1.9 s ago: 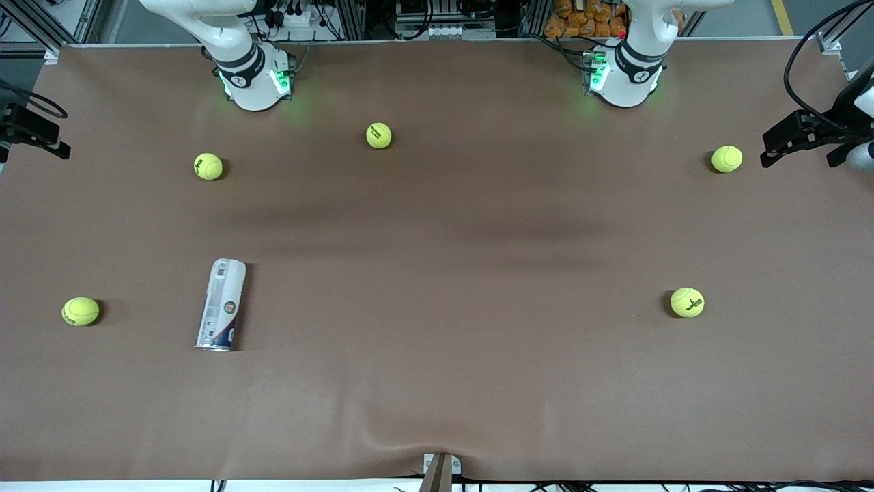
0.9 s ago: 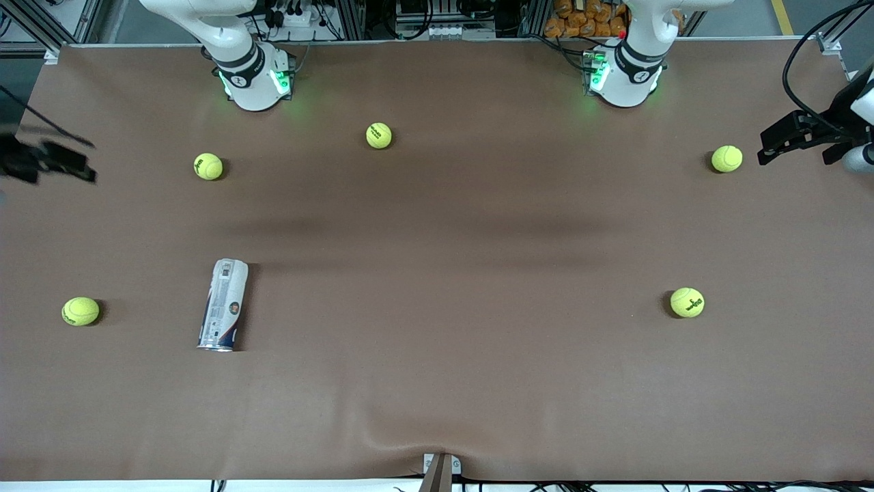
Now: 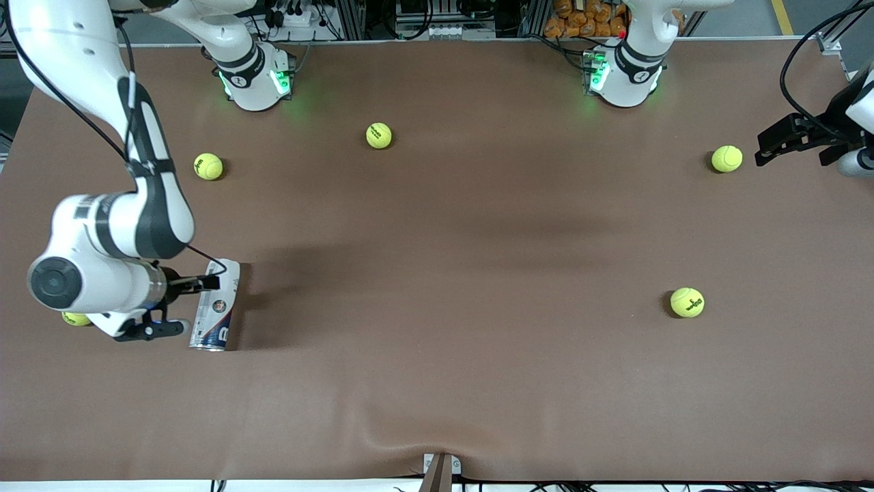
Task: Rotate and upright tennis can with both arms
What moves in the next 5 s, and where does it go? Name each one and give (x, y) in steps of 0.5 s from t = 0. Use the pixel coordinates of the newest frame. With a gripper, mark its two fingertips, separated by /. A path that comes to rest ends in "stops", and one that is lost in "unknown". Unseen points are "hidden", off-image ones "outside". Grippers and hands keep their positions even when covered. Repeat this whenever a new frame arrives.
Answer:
clear tennis ball can with white and blue label: (216, 305) (219, 305) (220, 305) (221, 306) (221, 312) (251, 320) (332, 309) (402, 273) (435, 254) stops
robot's left gripper: (759, 162)/(819, 160) (757, 165)/(816, 163) (756, 166)/(814, 165) (755, 167)/(814, 166) (755, 167)/(813, 166) (754, 168)/(812, 167) (752, 170)/(810, 169) (746, 174)/(803, 173) (726, 176)/(779, 178) (704, 188)/(752, 194) (674, 194)/(710, 203)
robot's right gripper: (174, 290)/(214, 285) (191, 297)/(229, 292) (209, 293)/(243, 290) (210, 296)/(242, 294) (210, 303)/(240, 299) (223, 322)/(251, 305) (311, 319)/(326, 289) (402, 286)/(401, 256) (428, 267)/(425, 241) (433, 274)/(428, 243) (435, 248)/(440, 216)

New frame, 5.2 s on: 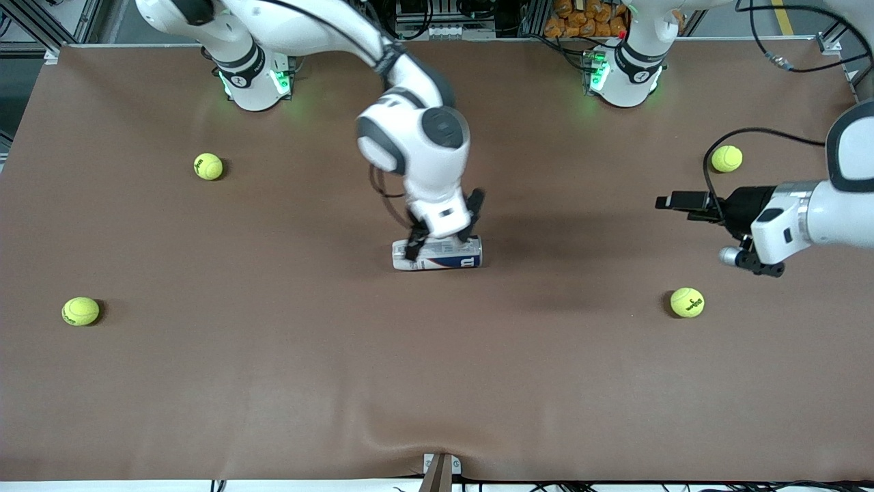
robot's left gripper: (658, 204)/(688, 214) (621, 217)/(641, 223) (581, 230)/(596, 234) (554, 239)/(562, 242) (521, 246)/(529, 248) (473, 250)/(483, 250) (470, 252)/(477, 252) (470, 252)/(471, 252) (462, 256)/(462, 256) (462, 248)/(463, 248) (455, 242)/(456, 242)
robot's right gripper: (412, 258)/(427, 224) (275, 302)/(312, 272) (157, 285)/(205, 264) (52, 217)/(106, 206) (41, 170)/(92, 169) (21, 152)/(75, 153) (5, 159)/(61, 161) (0, 161)/(59, 163) stops

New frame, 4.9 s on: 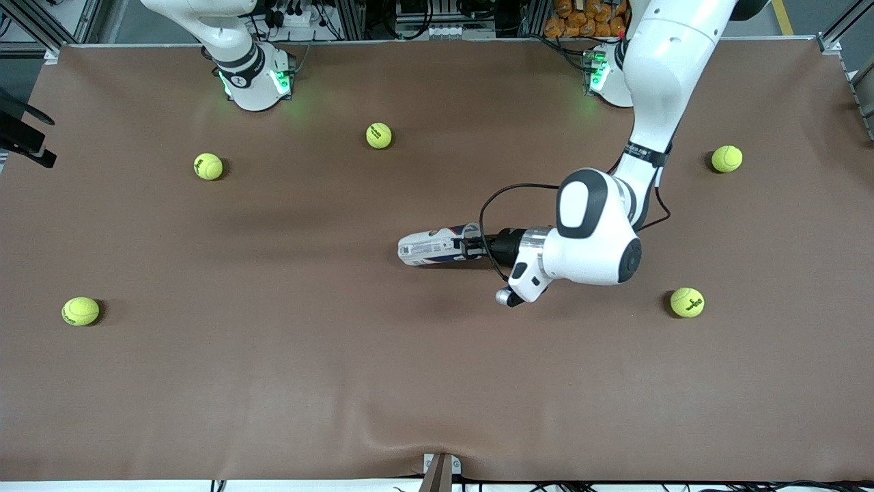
robot's left gripper: (455, 243)/(457, 243) (455, 242)/(457, 241) (443, 234)/(446, 233) (431, 227)/(433, 227) (430, 229)/(431, 229) (434, 223)/(436, 223) (436, 223)/(438, 223) (432, 239)/(435, 238) (421, 245)/(443, 241) (418, 240)/(461, 231) (468, 245)/(515, 233)
robot's right gripper: outside/(53, 163) outside/(54, 163) outside/(53, 163) outside/(55, 163) (6, 162)/(65, 163) (10, 157)/(70, 158) stops

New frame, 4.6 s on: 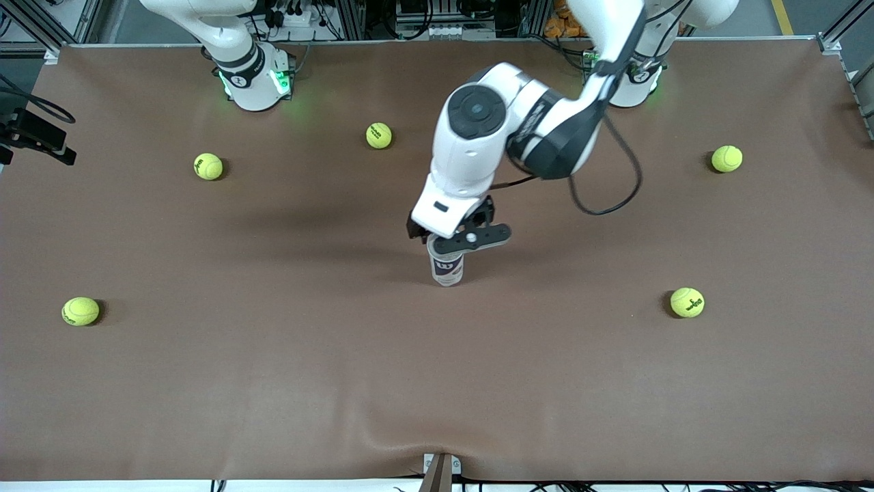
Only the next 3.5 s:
robot's left gripper: (426, 239)/(469, 230) (484, 250)/(531, 240) (561, 259)/(613, 254) (654, 264)/(708, 264) (705, 248)/(761, 251) (748, 168)/(807, 168) (750, 153)/(808, 152) (758, 165)/(817, 165)

